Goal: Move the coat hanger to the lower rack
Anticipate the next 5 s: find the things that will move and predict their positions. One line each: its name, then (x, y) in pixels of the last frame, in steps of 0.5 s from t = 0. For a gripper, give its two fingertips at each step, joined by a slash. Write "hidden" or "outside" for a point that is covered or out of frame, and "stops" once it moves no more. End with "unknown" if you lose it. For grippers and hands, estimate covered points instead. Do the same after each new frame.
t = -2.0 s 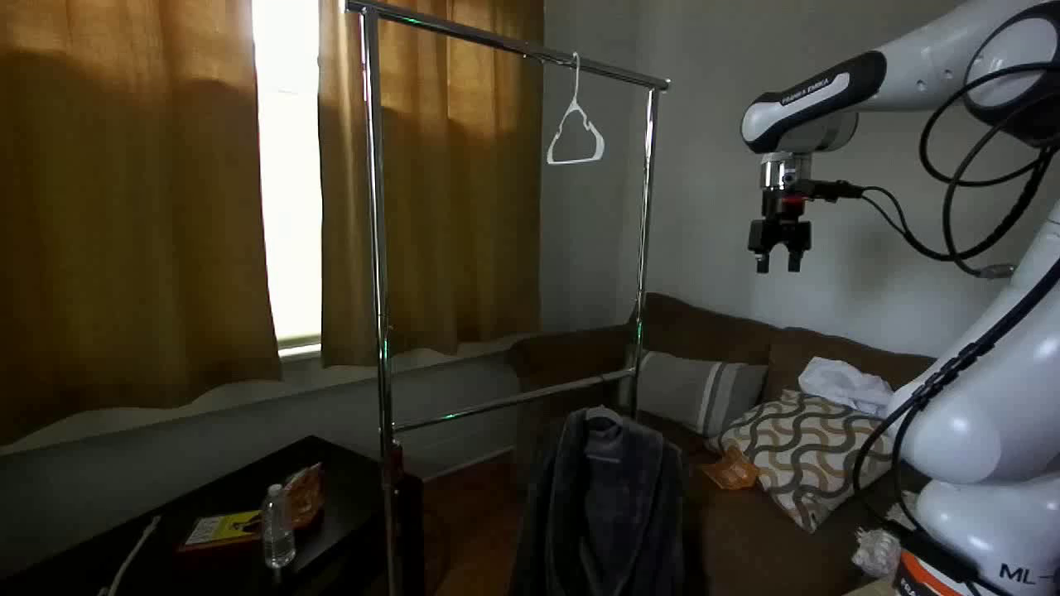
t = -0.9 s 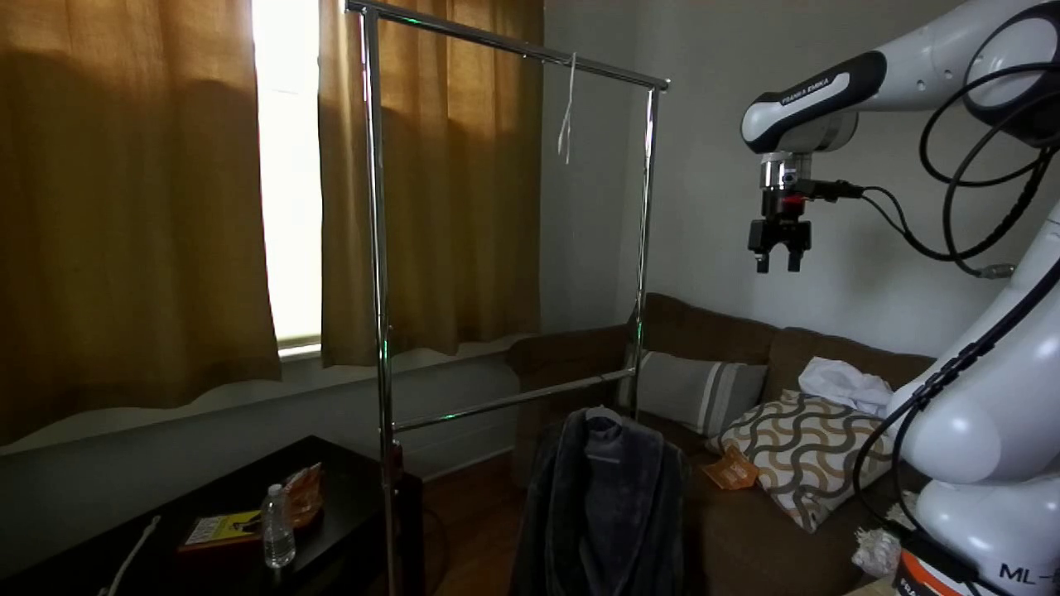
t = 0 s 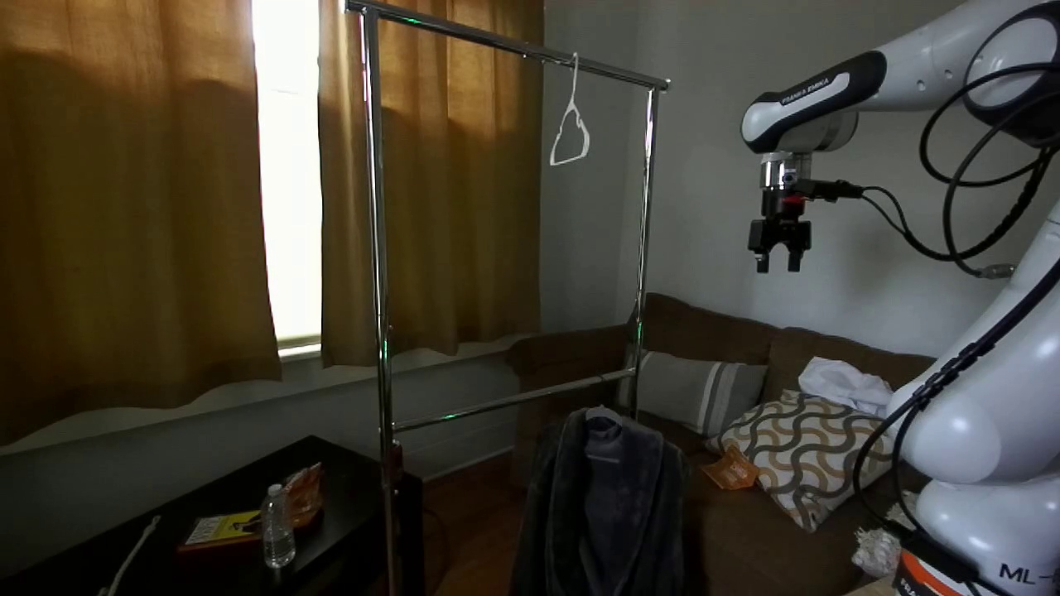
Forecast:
gripper: (795, 272)/(766, 274) (751, 248)/(723, 252) (692, 212)/(660, 220) (681, 205)/(648, 215) (662, 181)/(629, 189) (640, 154)/(607, 160) (621, 149)/(589, 155) (609, 137)/(577, 142) (605, 119)/(572, 124) (593, 119)/(560, 120) (573, 116)/(550, 115)

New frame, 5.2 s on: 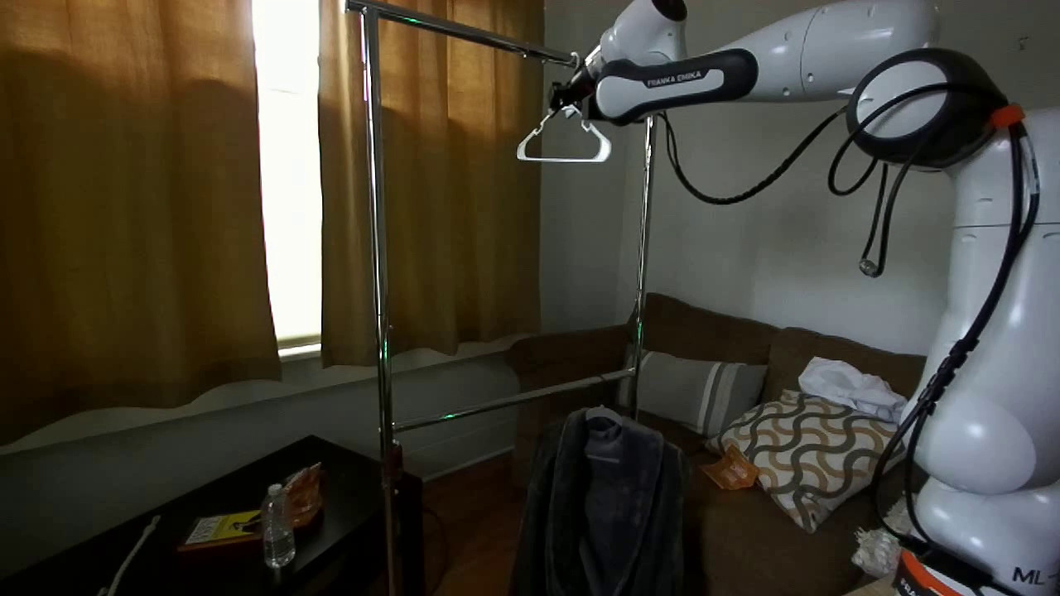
white plastic coat hanger: (565, 126) (563, 124) (565, 114) (585, 103) (608, 116) (627, 147) (638, 195) (644, 229) (648, 252) (644, 270) (641, 313)
gripper: (568, 114)/(551, 114) (560, 105)/(557, 105) (564, 92)/(561, 92) (585, 80)/(582, 79) (606, 95)/(603, 94) (621, 128)/(618, 127) (630, 179)/(627, 178) (629, 223)/(626, 223) (630, 235)/(628, 235) (627, 247)/(625, 247) (624, 299)/(622, 299)

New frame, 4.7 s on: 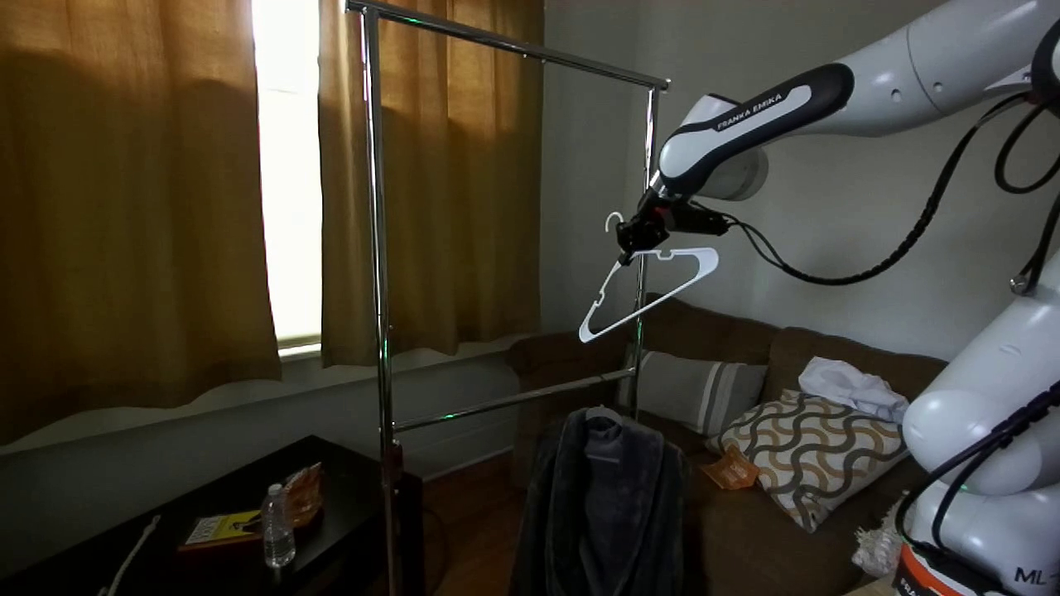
white plastic coat hanger: (643, 280) (639, 329) (626, 371) (617, 393) (610, 403) (601, 415) (592, 420) (591, 430) (590, 440) (578, 446) (566, 450)
gripper: (625, 264)/(622, 264) (623, 316)/(620, 316) (611, 357)/(608, 356) (601, 379)/(599, 379) (594, 388)/(592, 388) (587, 398)/(585, 399) (577, 403)/(575, 403) (576, 416)/(574, 416) (574, 422)/(572, 422) (580, 424)/(566, 427) (583, 414)/(554, 418)

